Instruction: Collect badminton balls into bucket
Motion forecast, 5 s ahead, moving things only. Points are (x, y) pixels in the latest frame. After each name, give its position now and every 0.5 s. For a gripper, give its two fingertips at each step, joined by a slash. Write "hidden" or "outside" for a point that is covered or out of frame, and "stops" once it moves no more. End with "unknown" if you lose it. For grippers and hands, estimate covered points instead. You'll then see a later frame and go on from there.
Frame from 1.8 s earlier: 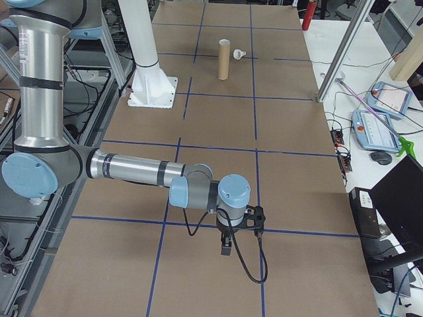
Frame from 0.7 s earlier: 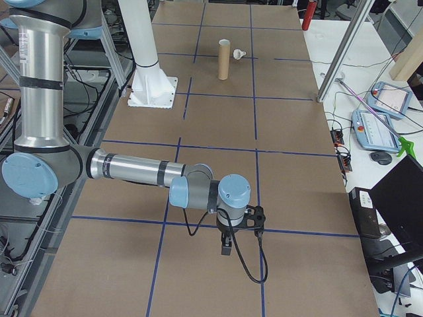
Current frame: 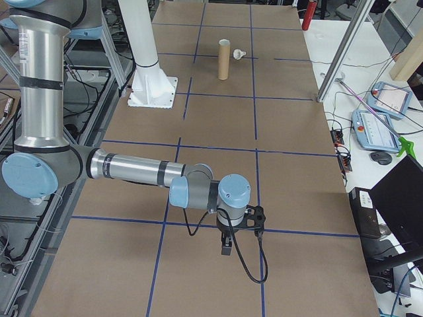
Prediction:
right gripper: outside (247, 17)/(254, 18) (242, 27)/(252, 28) (236, 42)/(249, 40) (234, 51)/(247, 49) (236, 53)/(246, 51) (238, 53)/(244, 51) (240, 52)/(243, 51) (242, 50)/(244, 49) (242, 47)/(244, 46) (240, 45)/(242, 44)

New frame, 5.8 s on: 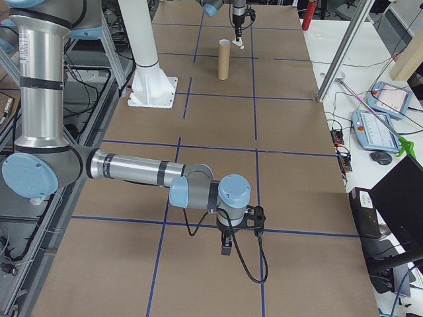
white shuttlecock: (238, 44) (236, 40) (235, 34) (234, 30) (232, 29) (228, 29) (226, 30) (225, 33) stops
right gripper: (237, 41)/(239, 40) (236, 37)/(237, 36) (235, 30)/(237, 30) (236, 27)/(237, 27) (234, 26)/(236, 26) (232, 26)/(233, 26) (230, 27)/(231, 27) (229, 30)/(231, 30) stops

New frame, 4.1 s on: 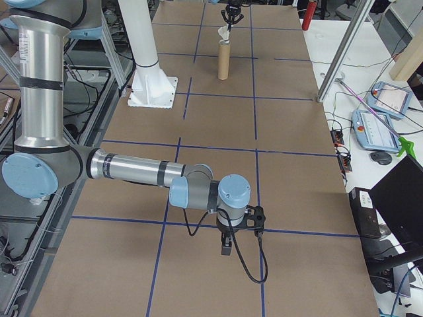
right gripper: (228, 30)/(230, 31) (228, 32)/(230, 32) (229, 33)/(230, 34) (225, 30)/(234, 32) (225, 26)/(238, 30) (233, 22)/(243, 24) (238, 18)/(246, 20) outside outside outside outside

